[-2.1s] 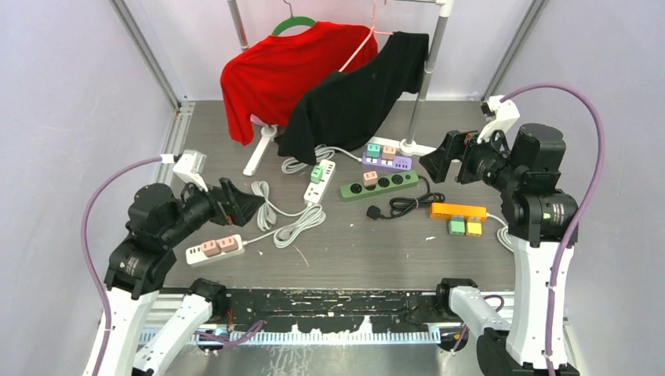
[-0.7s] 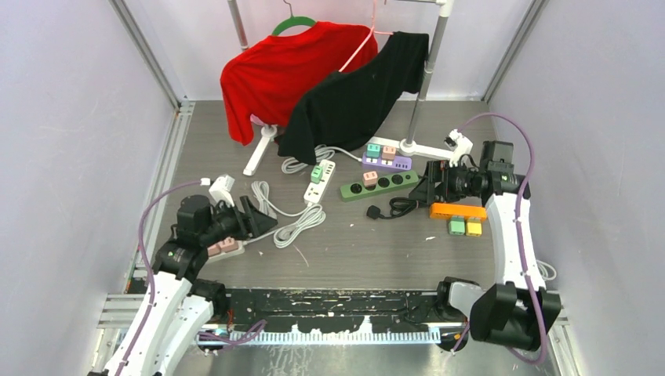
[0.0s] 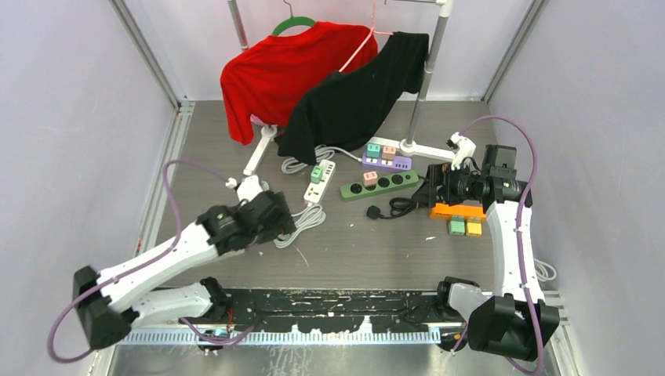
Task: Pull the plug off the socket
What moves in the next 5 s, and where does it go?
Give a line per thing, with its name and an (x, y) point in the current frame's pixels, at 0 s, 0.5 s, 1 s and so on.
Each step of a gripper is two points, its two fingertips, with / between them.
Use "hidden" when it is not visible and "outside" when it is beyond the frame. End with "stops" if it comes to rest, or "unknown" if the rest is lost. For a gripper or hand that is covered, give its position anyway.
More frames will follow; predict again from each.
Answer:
white power strip: (215, 250) (215, 250) (215, 250) (215, 250) (234, 250) (285, 249) (314, 248) (336, 247) stops
coiled white cord: (299, 225) (299, 225) (299, 225) (300, 226) (321, 232) (375, 247) (403, 249) (422, 248) stops
pink cube plug: hidden hidden hidden hidden hidden (296, 247) hidden hidden (337, 245) stops
robot's left gripper: (260, 234)/(291, 223) (259, 222)/(290, 225) (273, 222)/(297, 233) (276, 229)/(296, 235) (289, 236)/(297, 238) (347, 253)/(354, 258) (403, 243)/(416, 254) (372, 235)/(384, 257) (312, 240)/(327, 269) (314, 243)/(325, 274) (331, 232)/(336, 249)
robot's right gripper: (414, 197)/(437, 191) (413, 197)/(437, 191) (413, 197)/(436, 192) (412, 198)/(435, 193) (412, 198)/(435, 193) (416, 197)/(441, 193) (438, 186)/(469, 186) (420, 195)/(446, 189) (395, 252)/(392, 221) (376, 251)/(370, 224) (367, 249)/(362, 228)

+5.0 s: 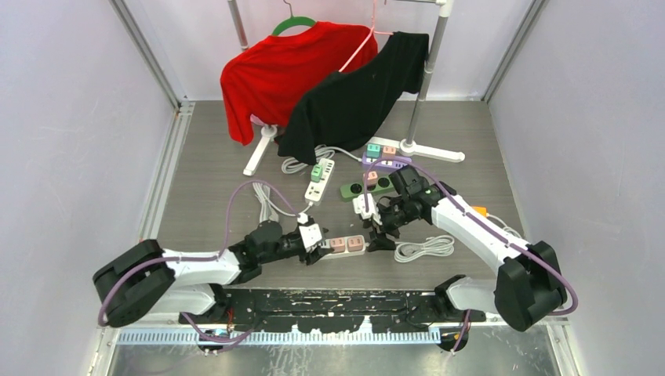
pink cube plug: (355, 243) (355, 243) (356, 243) (357, 243) (360, 242) (362, 242) (367, 236) (375, 222) (381, 211) (384, 201) (385, 201)
robot's left gripper: (329, 232)/(335, 249) (337, 238)/(341, 251) (340, 241)/(343, 250) (340, 241)/(342, 249) (342, 239)/(345, 247) (345, 242)/(347, 250) (345, 240)/(347, 248) (329, 233)/(340, 253) (314, 226)/(328, 243) (334, 227)/(357, 228) (351, 215)/(378, 234)
robot's right gripper: (367, 250)/(363, 228) (356, 252)/(352, 233) (354, 249)/(352, 240) (358, 246)/(356, 238) (358, 242)/(357, 234) (358, 248)/(356, 240) (365, 249)/(363, 240) (374, 228)/(372, 220) (381, 206)/(383, 203) (383, 194)/(384, 196) (381, 196)/(383, 199)

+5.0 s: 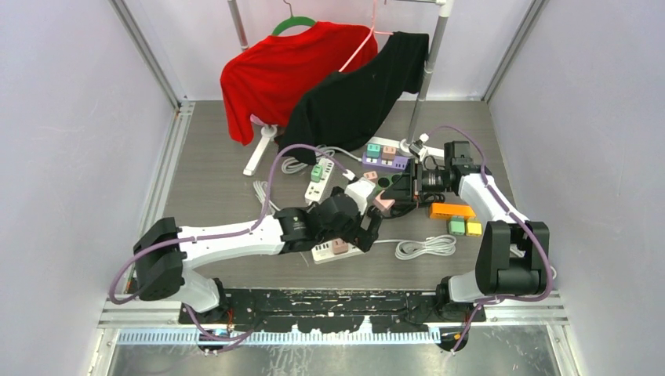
pink cube plug: (384, 201) (386, 201) (387, 201) hidden hidden hidden hidden hidden hidden (231, 182) (231, 184)
robot's left gripper: (350, 216)/(377, 234) (359, 199)/(384, 213) (372, 201)/(389, 209) (377, 204)/(389, 210) (373, 208)/(385, 214) (299, 207)/(312, 207) (246, 200)/(259, 196) (236, 188)/(248, 184) (228, 177)/(239, 172) (220, 187)/(242, 179) (246, 191)/(267, 180)
robot's right gripper: (381, 196)/(383, 199) (381, 199)/(383, 201) (381, 199)/(382, 201) (380, 200)/(382, 202) (379, 200)/(384, 204) (383, 206)/(390, 205) (402, 206)/(410, 201) (409, 206)/(417, 201) stops

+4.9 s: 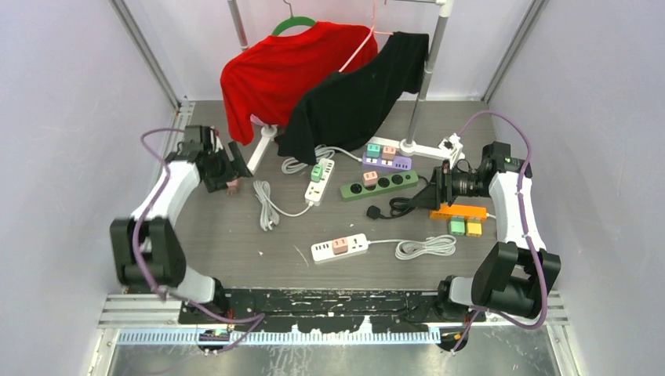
robot's left gripper: (230, 187)/(253, 175) (289, 213)/(305, 217) (298, 222)/(312, 228) (318, 231)/(331, 256) (315, 235)/(326, 264) (318, 235)/(328, 263) (321, 241)/(329, 265) (326, 241)/(332, 259) (328, 245)/(332, 259) (332, 242)/(337, 256) (334, 246)/(338, 260)
robot's right gripper: (409, 202)/(417, 195) (408, 214)/(413, 201) (408, 216)/(412, 202) (407, 220)/(410, 201) (395, 243)/(391, 208) (372, 255)/(360, 234) (349, 251)/(343, 230) (341, 252)/(338, 239) (342, 252)/(339, 243) (349, 245)/(347, 237) (349, 251)/(347, 242)

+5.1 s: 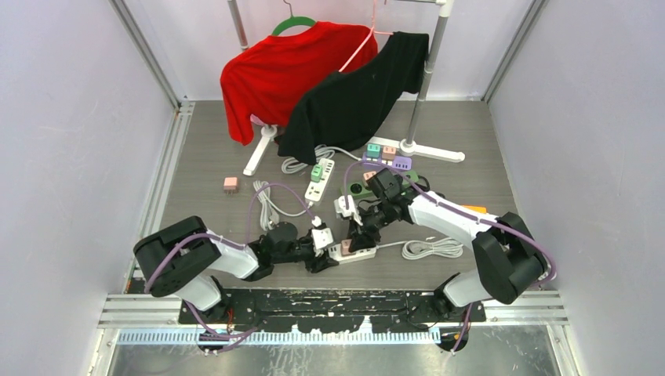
pink cube plug: (348, 247) (357, 240) (367, 217) (363, 208) (363, 208) hidden hidden hidden hidden hidden hidden
robot's left gripper: (334, 246)/(338, 260) (333, 245)/(338, 259) (334, 227)/(345, 248) (325, 219)/(343, 228) (328, 217)/(351, 223) (349, 209)/(372, 220) (352, 209)/(370, 217) (357, 209)/(371, 215) (357, 211)/(370, 217) (324, 224)/(337, 228) (278, 210)/(291, 210)
robot's right gripper: (349, 249)/(347, 241) (360, 243)/(358, 235) (368, 216)/(368, 212) (364, 204)/(366, 204) (363, 204)/(365, 205) (363, 204)/(365, 205) (364, 205)/(366, 206) (364, 206)/(366, 207) (364, 206)/(367, 208) (367, 213)/(370, 211) (368, 216)/(370, 211)

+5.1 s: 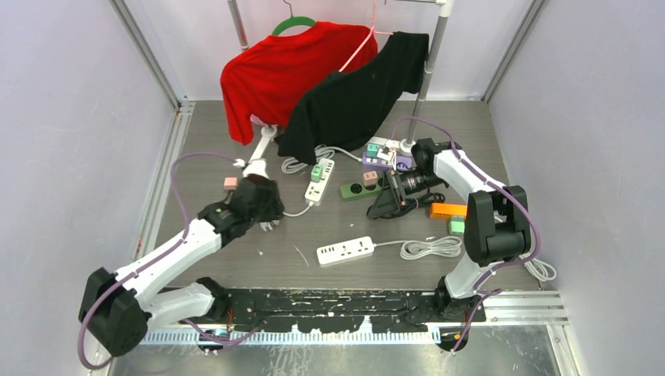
robot's left gripper: (268, 208)/(281, 207) (236, 217)/(246, 209) (224, 221)/(233, 212) (218, 219)/(234, 203) (227, 209)/(242, 192) (268, 199)/(280, 191) (309, 223)/(323, 237) (287, 199)/(307, 220) (264, 204)/(286, 224) (251, 199)/(276, 218) (251, 199)/(276, 218)
robot's right gripper: (368, 216)/(370, 211) (369, 215)/(371, 211) (369, 215)/(370, 210) (369, 215)/(371, 210) (372, 216)/(373, 208) (378, 220)/(376, 209) (390, 226)/(385, 204) (390, 228)/(391, 201) (371, 239)/(369, 213) (363, 247)/(363, 220) (360, 243)/(362, 217)

